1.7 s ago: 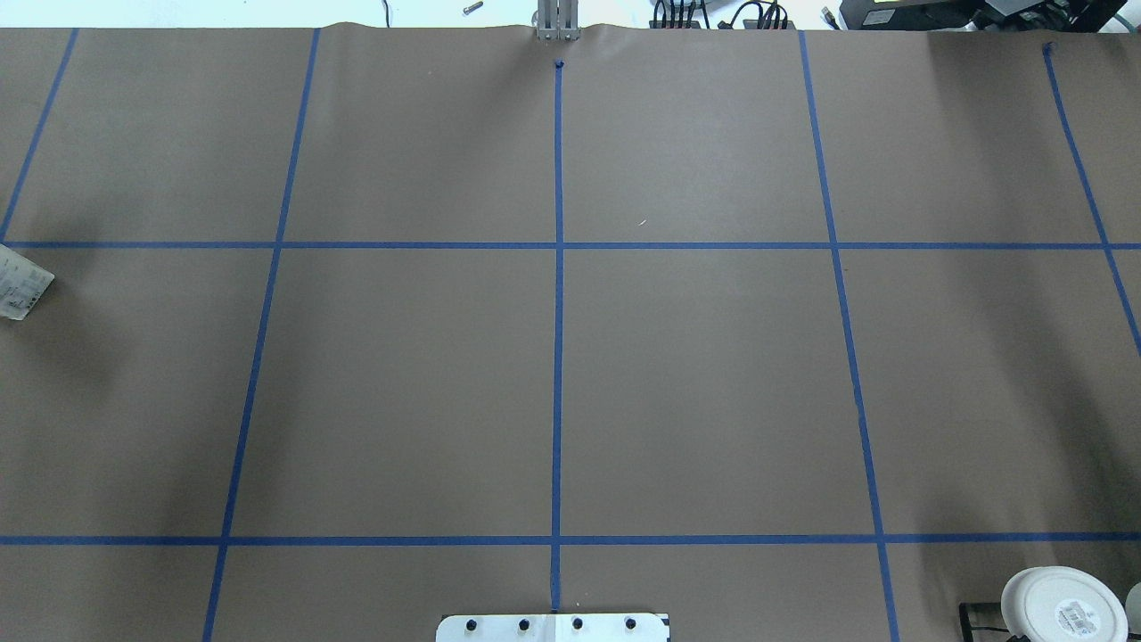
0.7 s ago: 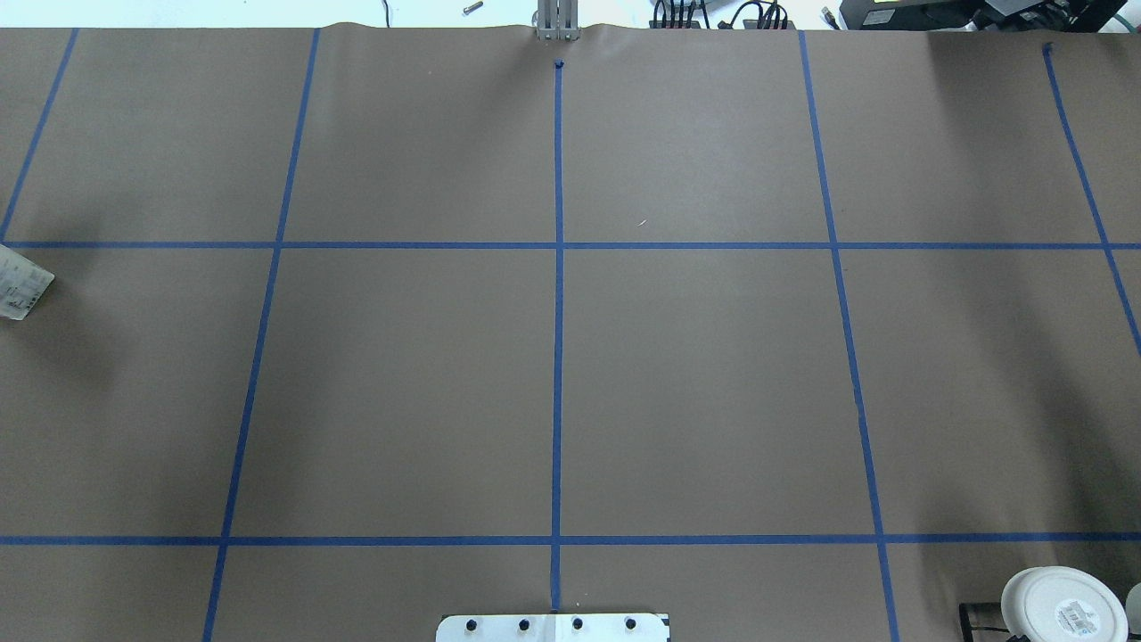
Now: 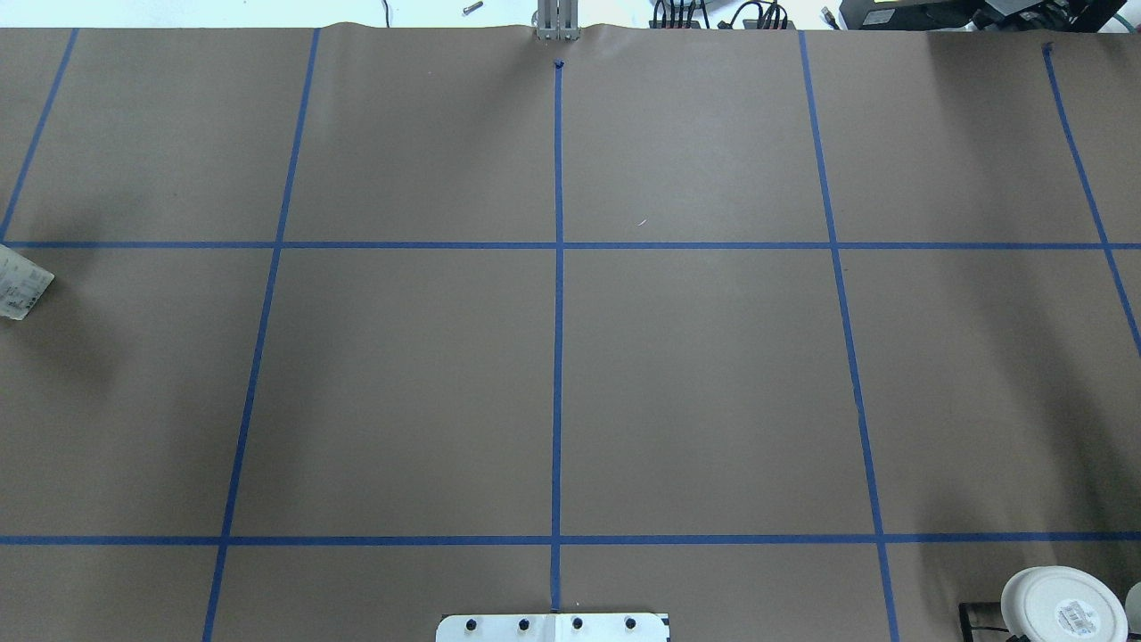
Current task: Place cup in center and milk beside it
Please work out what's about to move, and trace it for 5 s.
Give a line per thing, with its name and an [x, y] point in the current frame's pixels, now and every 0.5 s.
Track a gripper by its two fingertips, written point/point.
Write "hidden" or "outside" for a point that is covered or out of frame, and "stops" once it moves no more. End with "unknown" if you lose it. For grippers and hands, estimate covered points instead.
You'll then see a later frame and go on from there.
white mug: hidden hidden hidden hidden hidden hidden [1061, 160] [967, 167] [810, 178] [711, 185] hidden
right gripper: outside outside outside outside outside outside [1048, 162]/[1064, 146] [951, 168]/[969, 155] [789, 178]/[810, 171] [640, 213]/[662, 211] [513, 294]/[531, 294]

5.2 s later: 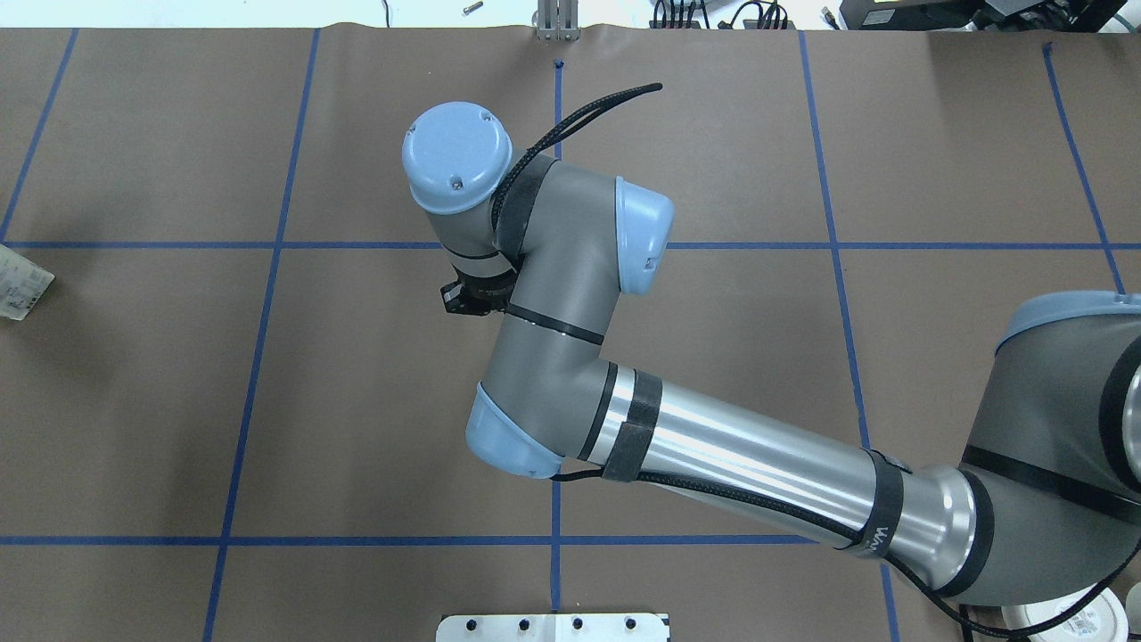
right gripper: [510, 312]/[528, 312] [510, 321]/[530, 320] [512, 332]/[548, 328] [561, 203]/[626, 186] outside outside outside outside outside outside outside

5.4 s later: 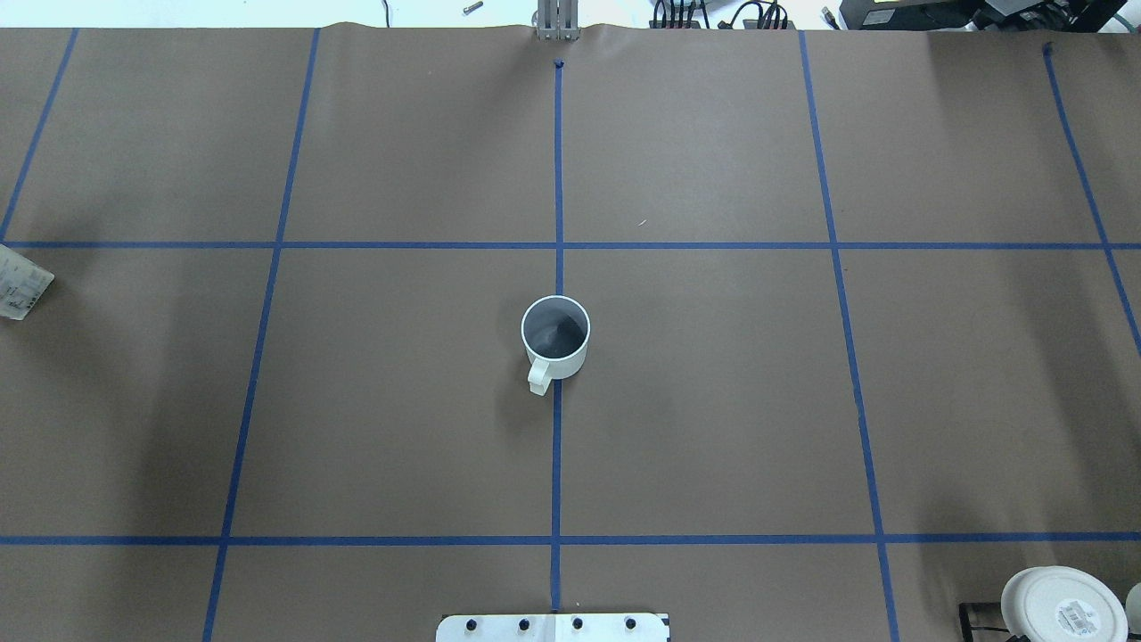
blue and white milk carton: [16, 280] [17, 277] [21, 273] [75, 243] [129, 213] [183, 182] [312, 230] [438, 278] [463, 313] [473, 325] [479, 328]
left gripper: outside outside outside outside outside [160, 150]/[148, 114] [294, 196]/[288, 167] [426, 242]/[426, 219] [456, 280]/[456, 259] [468, 295]/[468, 273] [473, 298]/[473, 274]

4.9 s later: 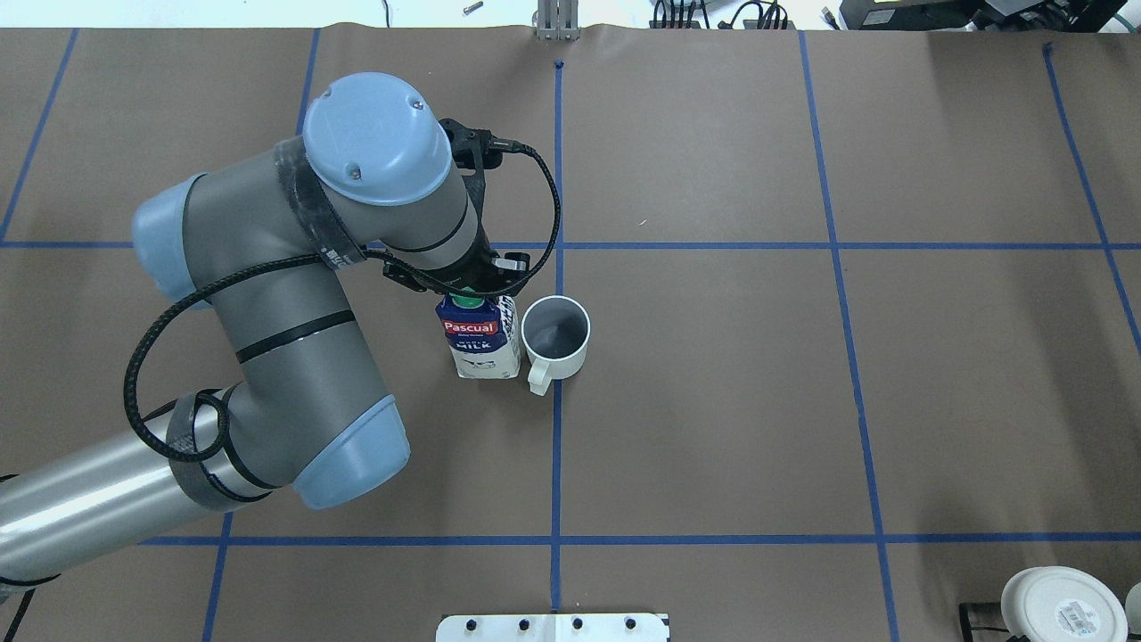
left gripper: [472, 300]/[472, 278] [472, 289]/[472, 259] [454, 256]/[454, 226] [347, 211]/[342, 173] outside outside outside outside outside outside outside

